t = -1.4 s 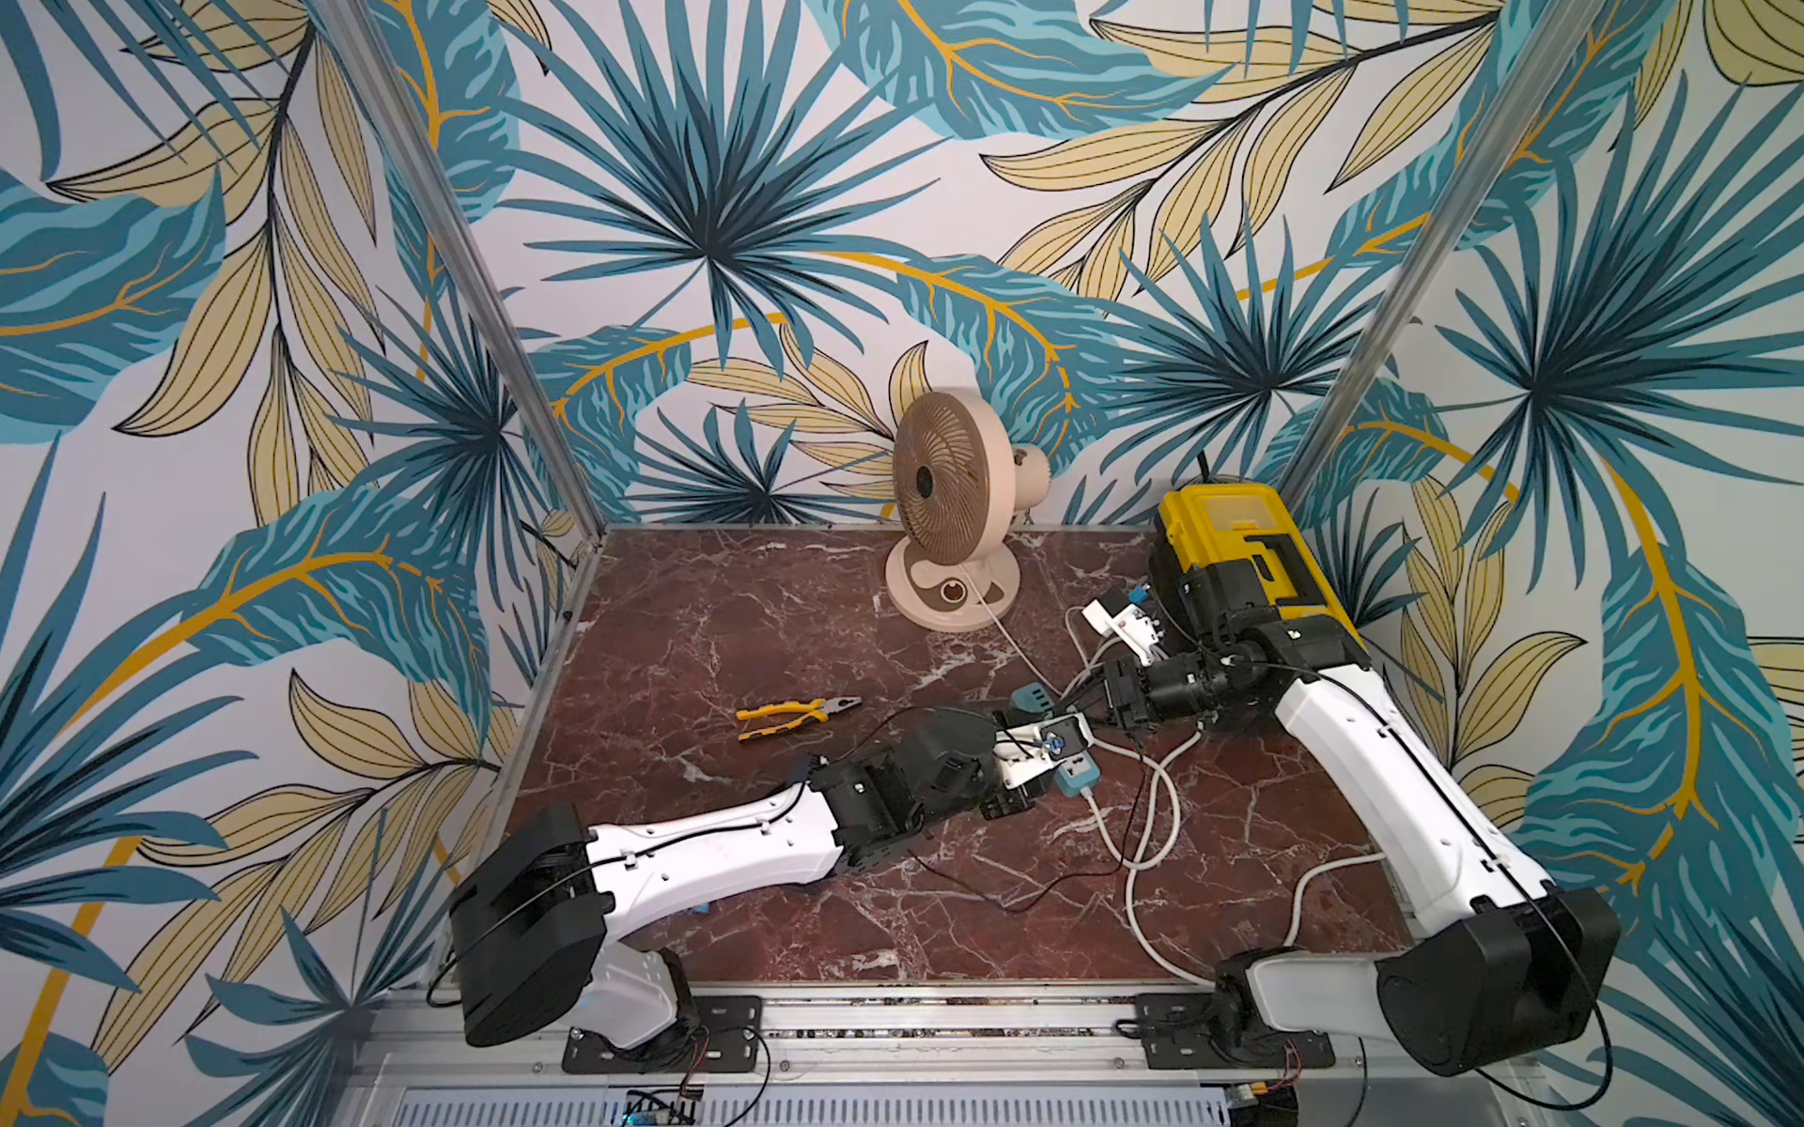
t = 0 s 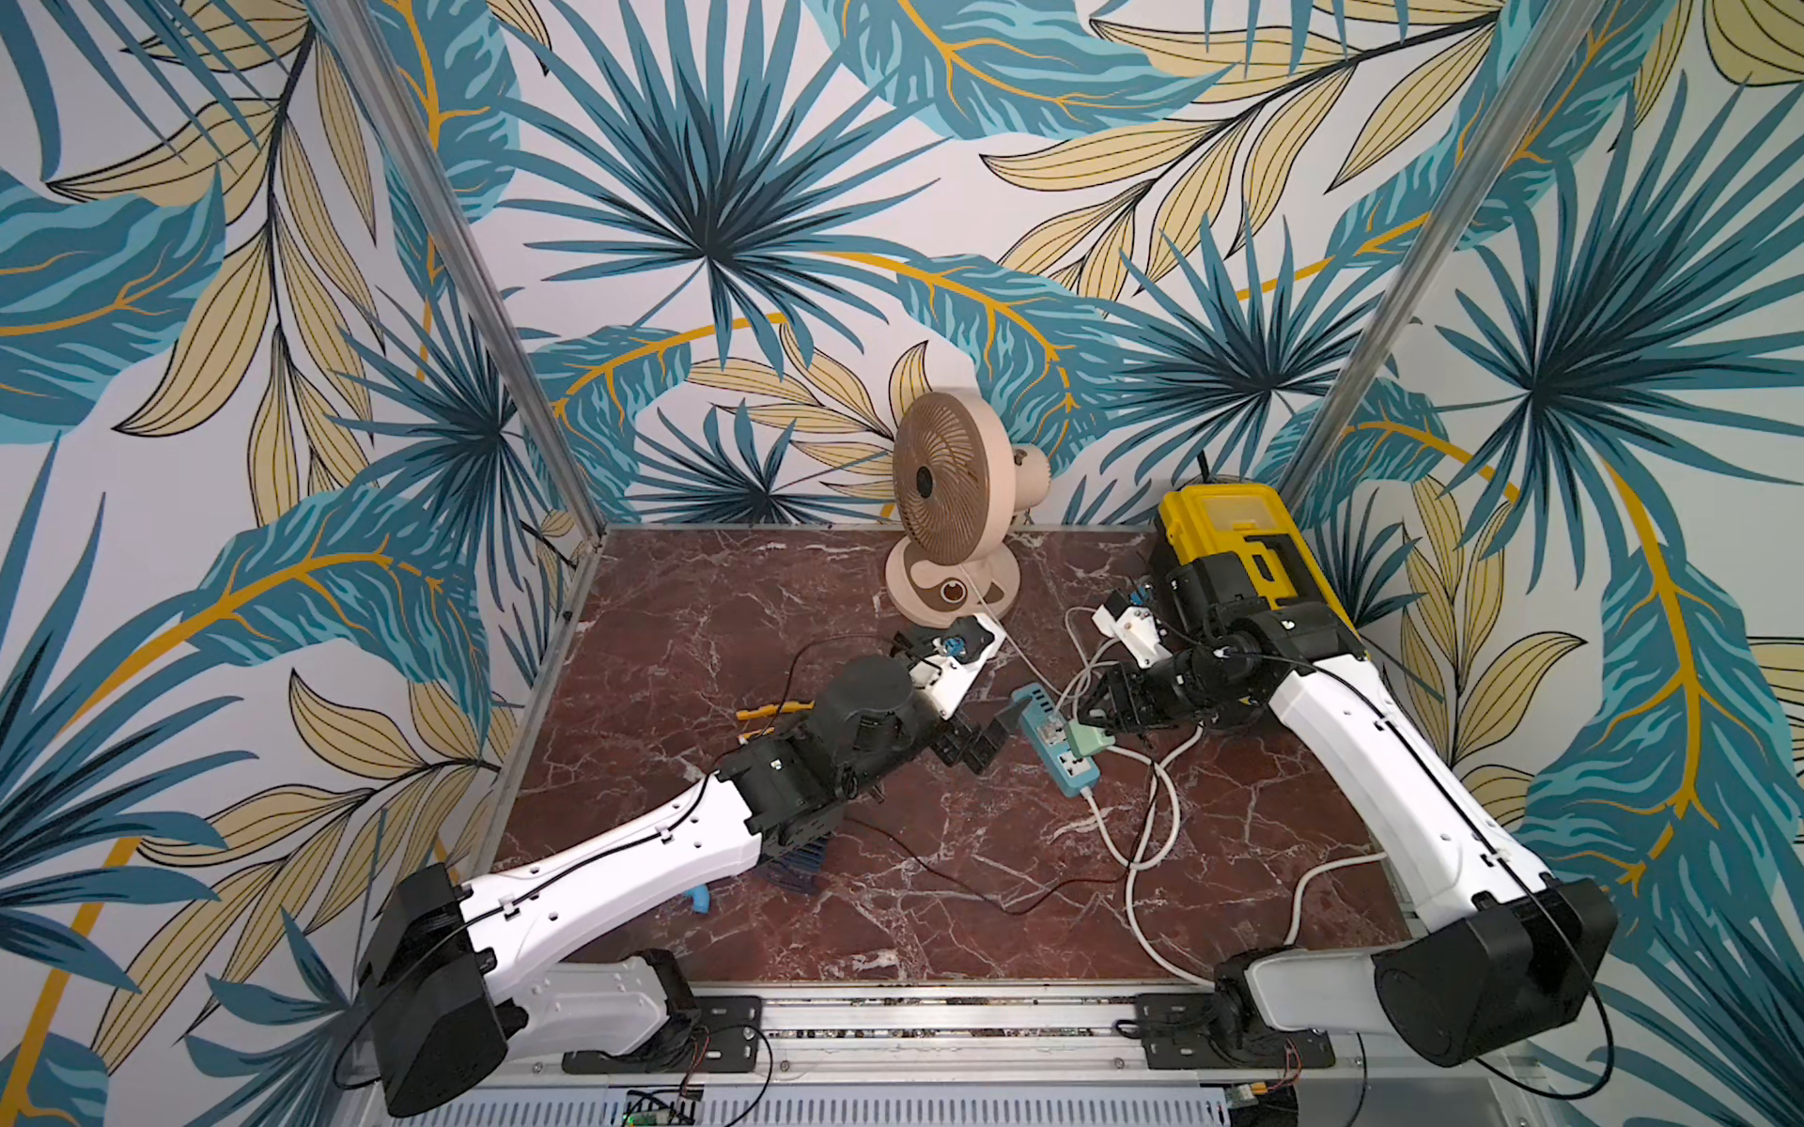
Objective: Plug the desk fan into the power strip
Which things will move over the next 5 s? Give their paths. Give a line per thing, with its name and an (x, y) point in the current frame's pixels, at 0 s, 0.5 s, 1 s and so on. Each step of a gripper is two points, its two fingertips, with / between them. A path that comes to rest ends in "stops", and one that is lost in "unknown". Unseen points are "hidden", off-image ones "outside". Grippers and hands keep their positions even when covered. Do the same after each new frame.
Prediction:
robot's left gripper: (963, 636)/(1026, 698) (848, 682)/(916, 702) (839, 671)/(909, 689) stops
robot's right gripper: (1081, 717)/(1096, 716) (1093, 726)/(1110, 723) (1065, 741)/(1081, 735) (1062, 740)/(1078, 733) (1059, 745)/(1075, 738) (1059, 747)/(1074, 740) (1059, 746)/(1075, 740) (1056, 735)/(1088, 725) (1063, 754)/(1086, 746) (1060, 749)/(1092, 739) (1068, 707)/(1135, 693)

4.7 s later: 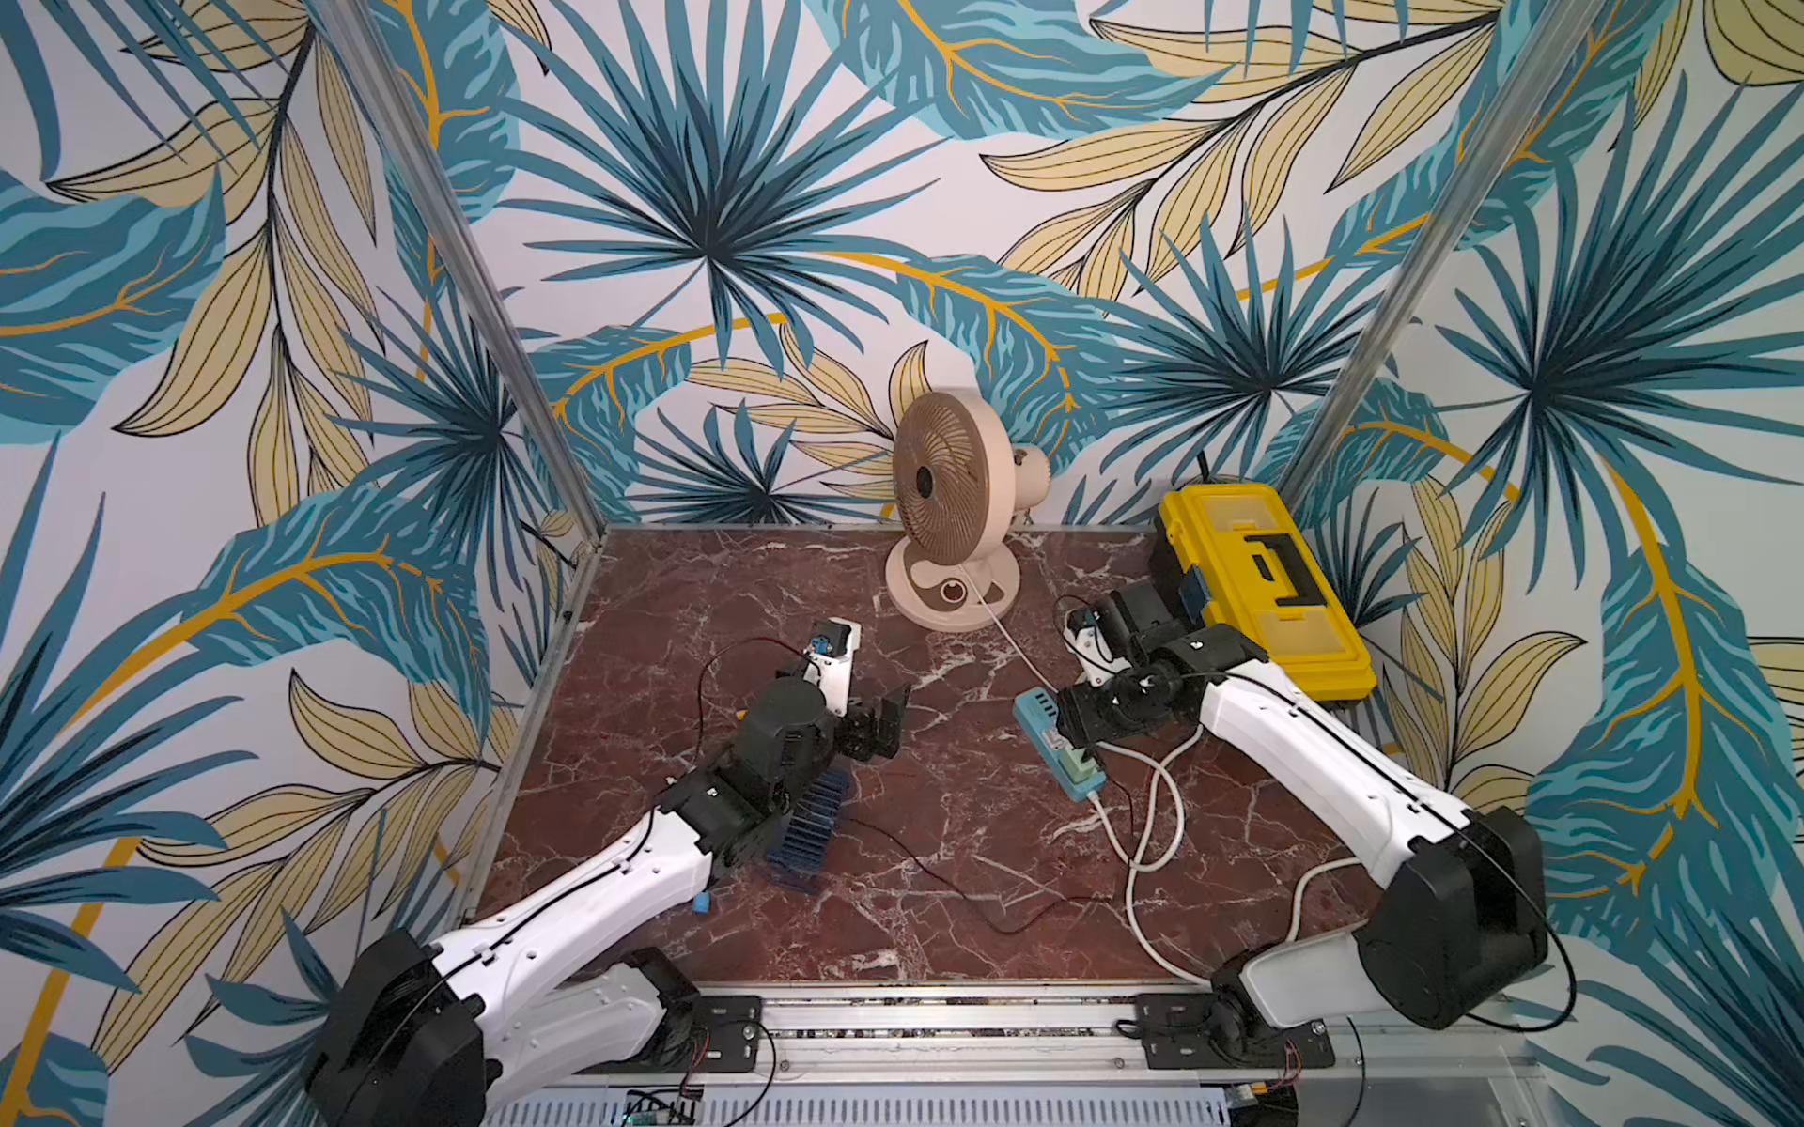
robot's left gripper: (837, 665)/(908, 686) (834, 658)/(908, 688) (793, 683)/(867, 711) (747, 674)/(829, 683) (676, 647)/(755, 640) (643, 675)/(719, 666) (648, 690)/(722, 681) (666, 678)/(736, 674) (686, 666)/(756, 670) stops
robot's right gripper: (1060, 728)/(1102, 717) (1087, 710)/(1155, 694) (1114, 774)/(1173, 754) (1108, 734)/(1175, 715) (1133, 666)/(1208, 664) (1189, 685)/(1264, 699) (1188, 704)/(1260, 721) (1186, 692)/(1257, 710) (1166, 690)/(1234, 702) (1141, 688)/(1208, 693) (1132, 680)/(1198, 684)

